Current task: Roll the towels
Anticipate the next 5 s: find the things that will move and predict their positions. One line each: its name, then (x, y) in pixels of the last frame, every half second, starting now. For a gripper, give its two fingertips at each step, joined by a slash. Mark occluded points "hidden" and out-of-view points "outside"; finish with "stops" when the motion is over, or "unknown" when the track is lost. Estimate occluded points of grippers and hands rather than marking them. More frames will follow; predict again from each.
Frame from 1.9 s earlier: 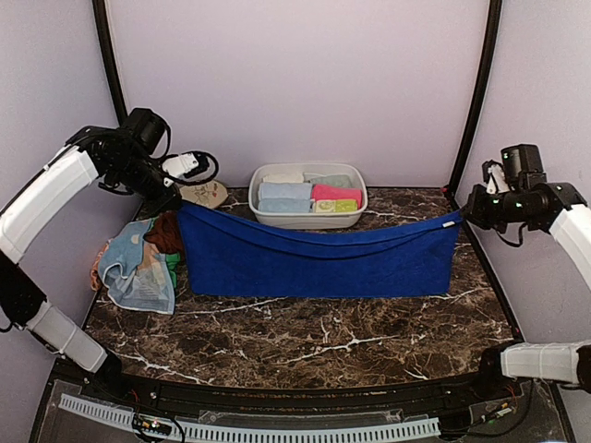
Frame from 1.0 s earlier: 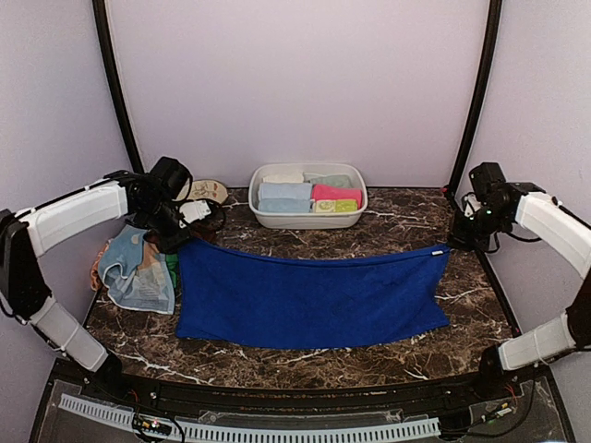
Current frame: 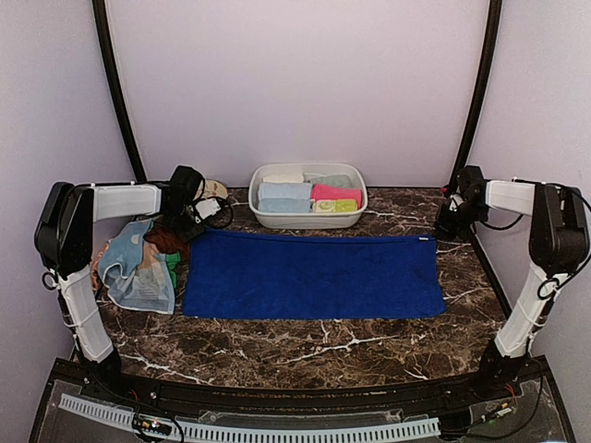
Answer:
dark blue towel: (312, 277) (313, 280) (314, 287) (315, 290) (316, 291) (318, 292) (319, 294) (319, 295) stops
robot's left gripper: (193, 230)/(193, 231) (193, 246)/(193, 247) (187, 254)/(188, 255) (186, 264)/(186, 265) (187, 278)/(188, 279) (183, 283)/(183, 284) (182, 286)/(182, 287) (176, 281)/(181, 299) (173, 276)/(179, 309) (169, 267)/(180, 302) (178, 266)/(189, 301)
robot's right gripper: (435, 235)/(435, 235) (437, 257)/(437, 257) (446, 264)/(446, 264) (452, 270)/(452, 270) (454, 280)/(455, 280) (457, 282)/(458, 282) (460, 284)/(460, 284) (460, 276)/(473, 280) (445, 258)/(457, 263) (422, 269)/(434, 274) (356, 241)/(369, 247)

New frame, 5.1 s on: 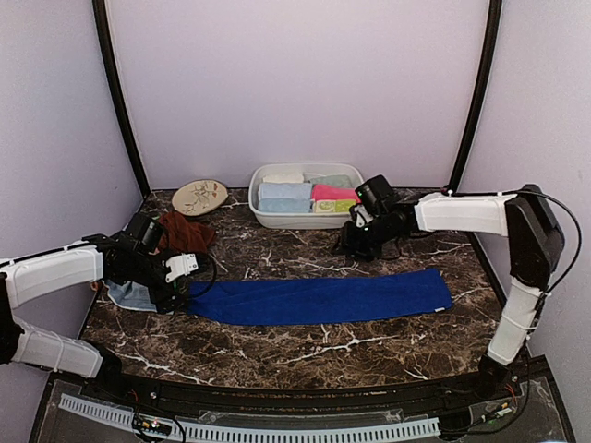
robot's left gripper: (179, 271)/(189, 306) (177, 277)/(186, 312) (157, 273)/(165, 310) (169, 254)/(176, 280) (193, 287)/(196, 297) (200, 295)/(200, 296) (201, 289)/(202, 290) (196, 283)/(198, 286) (197, 265)/(204, 278) (214, 281)/(218, 290) (200, 281)/(204, 287)
robot's right gripper: (333, 253)/(346, 258) (316, 281)/(328, 286) (317, 280)/(329, 285) (316, 279)/(329, 284) (332, 263)/(349, 270) (360, 276)/(378, 281) (377, 287)/(395, 293) (377, 283)/(394, 290) stops

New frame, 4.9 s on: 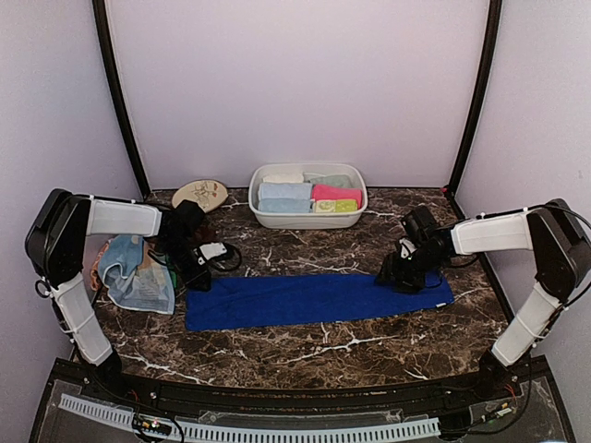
dark blue towel: (314, 298) (313, 297) (312, 296) (313, 296) (312, 296) (333, 295) (339, 294) (318, 293) (302, 295) stops
robot's left gripper: (203, 282)/(207, 289) (193, 272)/(202, 285) (197, 255)/(205, 269) (191, 286)/(196, 299) (191, 286)/(196, 299) (204, 279)/(209, 294) (205, 277)/(210, 291) (191, 266)/(197, 277) (185, 266)/(192, 278) (184, 268)/(191, 279) (196, 268)/(202, 279)
robot's right gripper: (377, 282)/(394, 289) (375, 279)/(394, 287) (409, 251)/(431, 264) (427, 270)/(452, 280) (422, 281)/(432, 286) (449, 272)/(449, 272) (444, 257)/(445, 257) (336, 246)/(337, 246) (258, 272)/(258, 272) (234, 286)/(251, 288) (294, 254)/(310, 259)

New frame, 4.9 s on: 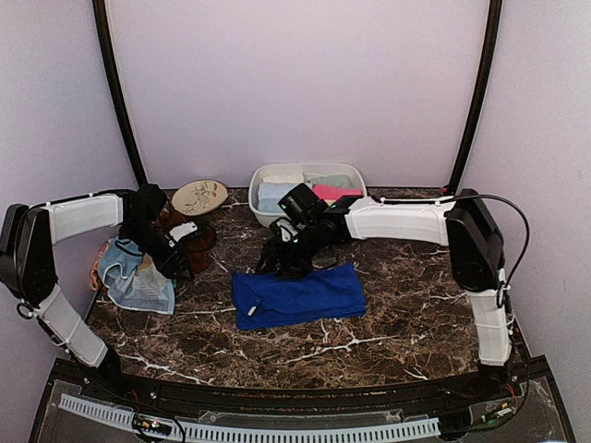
dark blue towel: (298, 295) (298, 295) (291, 299) (287, 301) (286, 301) (291, 298) stops
robot's left gripper: (188, 268)/(194, 279) (240, 282)/(243, 296) (247, 306)/(247, 318) (236, 301)/(236, 318) (232, 299)/(232, 316) (238, 297)/(238, 312) (239, 262)/(242, 282) (225, 249)/(230, 271) (225, 256)/(230, 277) (225, 264)/(230, 284) (225, 269)/(230, 285)
robot's right gripper: (258, 272)/(277, 277) (350, 273)/(362, 275) (357, 277)/(367, 278) (354, 264)/(363, 265) (335, 281)/(341, 282) (341, 284)/(345, 285) (339, 307)/(342, 308) (326, 294)/(337, 294) (343, 315)/(347, 315) (348, 328)/(351, 328) (332, 291)/(333, 291)

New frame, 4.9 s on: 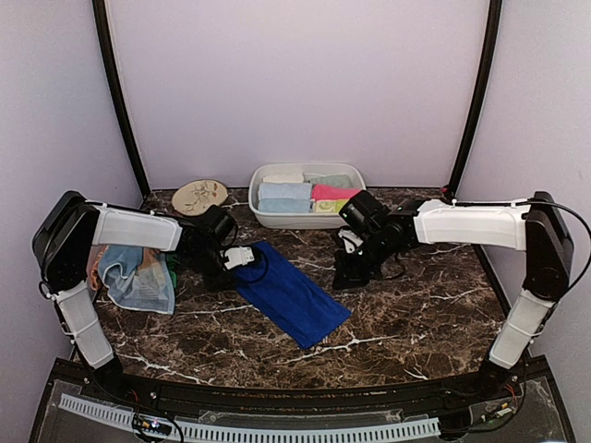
dark blue towel: (290, 293) (290, 297) (289, 300) (289, 301) (289, 289) (291, 283) (293, 283) (291, 283) (284, 285) stops
robot's left gripper: (225, 272)/(230, 288) (235, 252)/(241, 268) (240, 237)/(247, 258) (233, 257)/(235, 280) (263, 313)/(257, 335) (270, 323)/(265, 344) (268, 327)/(266, 341) (269, 328)/(268, 329) (257, 329)/(257, 330) (252, 330)/(252, 331) (250, 328)/(250, 329)
robot's right gripper: (334, 289)/(336, 289) (329, 325)/(329, 325) (306, 337)/(310, 337) (283, 277)/(288, 278) (285, 272)/(286, 272) (295, 261)/(297, 262) (295, 252)/(306, 257) (334, 247)/(359, 240) (320, 324)/(328, 295) (287, 359)/(285, 335) (280, 341)/(280, 333)

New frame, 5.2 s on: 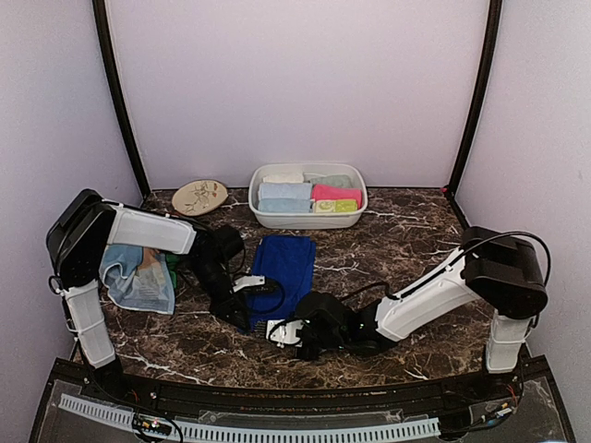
robot's left gripper: (248, 327)/(248, 329) (226, 304)/(226, 320) (252, 308)/(249, 326) (256, 316)/(254, 325) (257, 311)/(254, 325) (256, 316)/(255, 318) (251, 320)/(251, 322) (249, 327)/(249, 328) (249, 326)/(249, 327) (248, 328)/(248, 329) (233, 304)/(233, 313)
robot's right gripper: (278, 335)/(278, 334) (276, 324)/(276, 323) (277, 314)/(277, 314) (285, 319)/(286, 319) (288, 316)/(291, 316) (292, 308)/(298, 307) (342, 225)/(373, 217) (315, 328)/(326, 289) (280, 350)/(278, 324) (277, 337)/(276, 322) (277, 325)/(277, 324)

